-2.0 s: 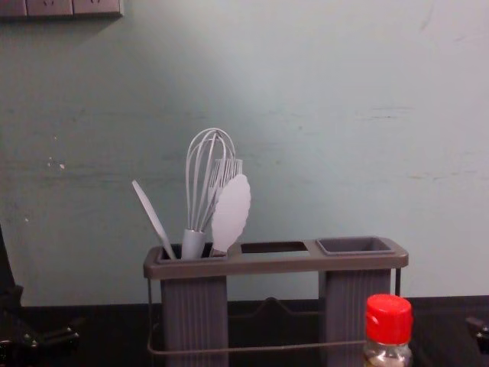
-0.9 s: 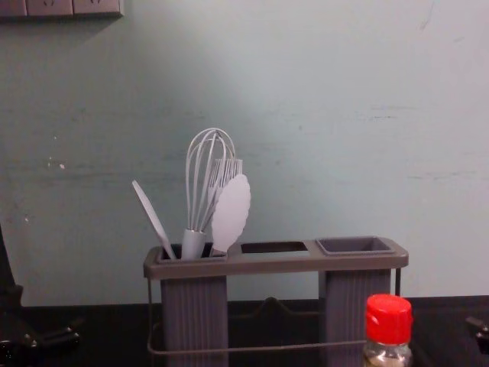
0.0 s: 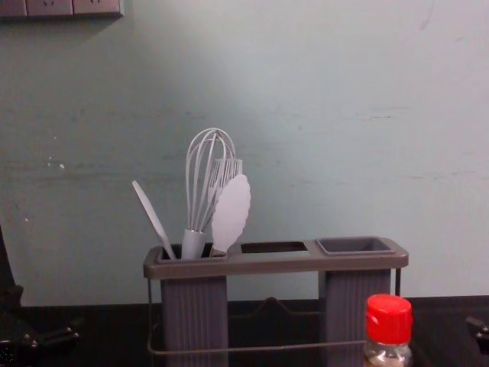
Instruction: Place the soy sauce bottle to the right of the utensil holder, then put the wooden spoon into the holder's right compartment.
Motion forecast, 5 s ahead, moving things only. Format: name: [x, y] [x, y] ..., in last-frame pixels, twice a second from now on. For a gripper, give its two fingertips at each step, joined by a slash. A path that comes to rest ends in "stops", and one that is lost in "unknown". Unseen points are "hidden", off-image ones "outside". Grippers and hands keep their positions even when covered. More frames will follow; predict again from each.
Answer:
soy sauce bottle with red cap: [388, 333] [388, 333] [388, 333] [388, 333] [388, 333] [388, 333] [391, 331] [398, 325] [412, 321] [430, 317] [447, 313]
robot's right gripper: [474, 327]/outside [474, 327]/outside outside outside outside/[470, 327] [341, 337]/[394, 299] [345, 330]/[383, 303] [362, 319]/[384, 304] [414, 270]/[435, 258] [480, 248]/outside [456, 250]/[476, 244]

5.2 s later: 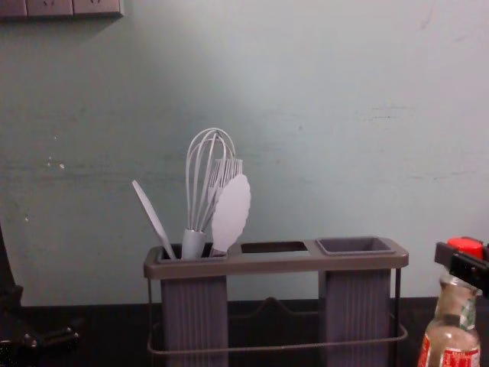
soy sauce bottle with red cap: [455, 312] [446, 313] [438, 313] stops
robot's right gripper: [443, 252]/[463, 246] [428, 249]/[448, 244] [419, 247]/[457, 238] [430, 227]/[485, 208] [405, 255]/[461, 229] [325, 359]/[384, 321] outside outside outside outside outside

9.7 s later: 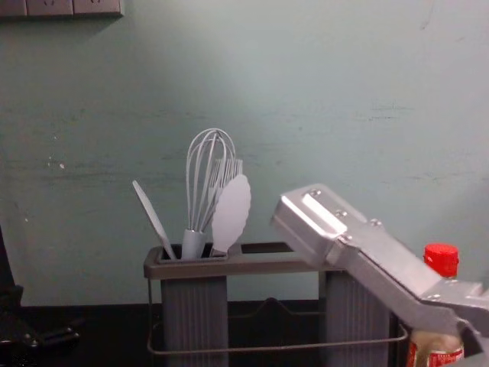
wooden spoon: hidden hidden [351, 319] [384, 275] [414, 258] [431, 247] [418, 228] [355, 148] [321, 102] [320, 112] [327, 138]
robot's right gripper: outside outside [311, 357]/[370, 312] [339, 256]/[404, 220] [378, 236]/[444, 204] [377, 235]/[443, 203] [358, 197]/[424, 169] [299, 100]/[360, 77] [271, 60]/[326, 39] [277, 67]/[331, 50] [283, 97]/[336, 82]

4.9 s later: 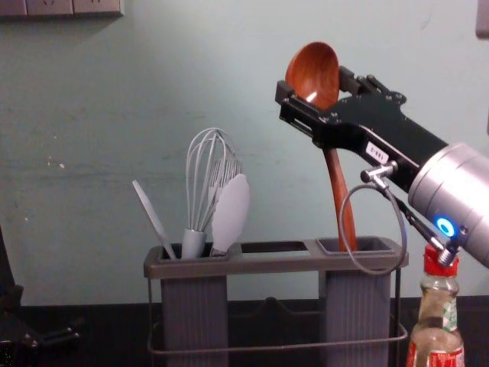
wooden spoon: [325, 133] [332, 157] [337, 179] [339, 198] [338, 220] [338, 242] [333, 242] stops
robot's right gripper: [282, 91]/[335, 76] [288, 114]/[340, 100] [294, 134]/[345, 120] [297, 155]/[349, 141] [301, 169]/[352, 156] [299, 173]/[361, 157] [301, 165]/[363, 149] [367, 92]/[432, 76] [455, 122]/outside outside [478, 303]/outside

